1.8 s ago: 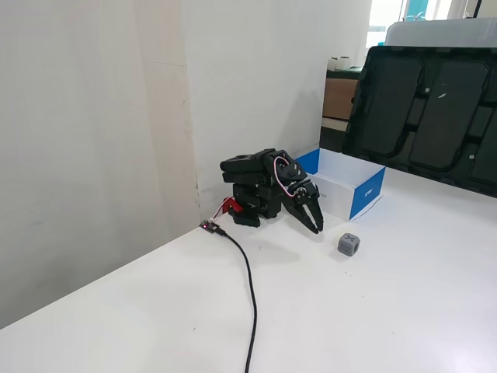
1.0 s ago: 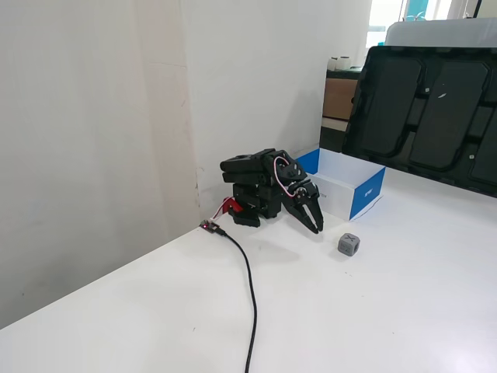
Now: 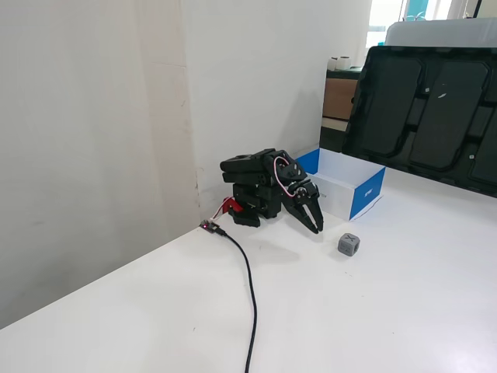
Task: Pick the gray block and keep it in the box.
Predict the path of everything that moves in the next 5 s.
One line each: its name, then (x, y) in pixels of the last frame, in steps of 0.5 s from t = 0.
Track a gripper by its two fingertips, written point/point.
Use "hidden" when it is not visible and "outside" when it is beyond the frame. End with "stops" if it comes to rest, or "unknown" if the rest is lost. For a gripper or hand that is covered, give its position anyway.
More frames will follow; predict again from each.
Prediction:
black gripper: (317, 233)/(322, 230) (317, 233)/(322, 230) (318, 232)/(323, 228) (321, 226)/(331, 225) (324, 221)/(339, 223) (328, 225)/(349, 228) (331, 230)/(358, 235) (335, 236)/(363, 242) (339, 241)/(366, 249) (340, 242)/(361, 249) (340, 242)/(357, 249)

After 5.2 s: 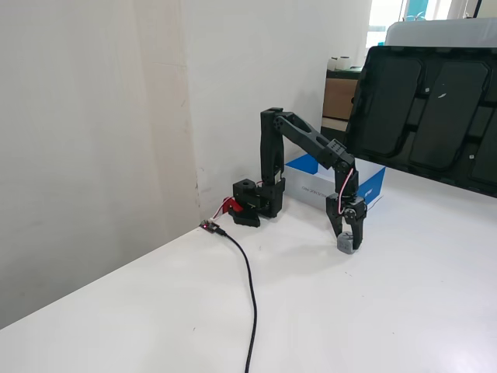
gray block: (346, 242) (347, 220) (344, 181) (342, 143) (340, 179) (353, 186) stops
black gripper: (340, 242)/(356, 249) (341, 220)/(357, 226) (340, 185)/(354, 185) (339, 149)/(351, 144) (338, 147)/(352, 138) (340, 152)/(352, 147) (354, 161)/(358, 156) (346, 177)/(350, 172) (334, 193)/(338, 189) (323, 209)/(327, 205) (320, 219)/(324, 215)

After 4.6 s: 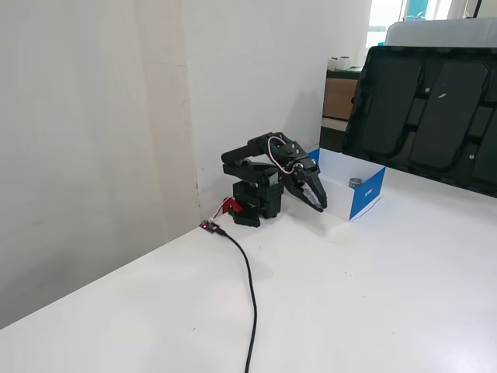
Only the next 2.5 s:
black gripper: (322, 211)/(325, 207) (319, 220)/(324, 216) (317, 229)/(322, 225) (316, 234)/(320, 231) stops

